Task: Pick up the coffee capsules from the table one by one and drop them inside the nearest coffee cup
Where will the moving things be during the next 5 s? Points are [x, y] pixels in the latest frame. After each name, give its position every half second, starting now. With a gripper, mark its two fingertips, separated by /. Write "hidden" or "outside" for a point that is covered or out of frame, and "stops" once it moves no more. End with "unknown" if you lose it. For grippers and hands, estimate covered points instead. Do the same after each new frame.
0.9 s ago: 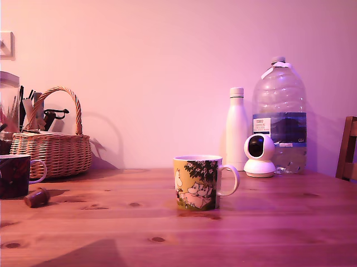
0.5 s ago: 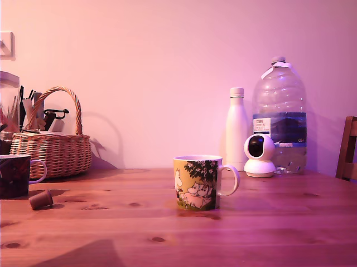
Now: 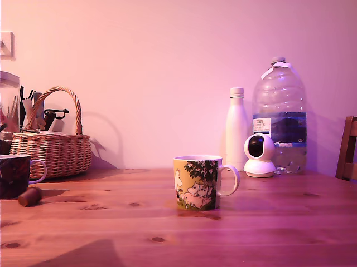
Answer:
brown coffee capsule: [30, 197] [21, 196] [29, 197] [35, 198] [40, 199] [31, 197] [32, 197] [38, 198] [37, 198] [31, 197] [33, 197]
gripper: outside outside outside outside outside outside/[4, 116] outside/[2, 122] outside outside/[7, 152] outside/[13, 170] outside/[19, 184]

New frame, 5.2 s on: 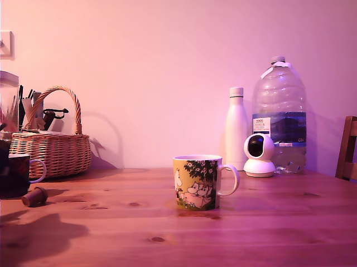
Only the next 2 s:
gripper: [1, 183]/[25, 183] [21, 191]/[42, 191] [27, 199]/[48, 199] [34, 199]/[41, 199] [33, 187]/[41, 186]

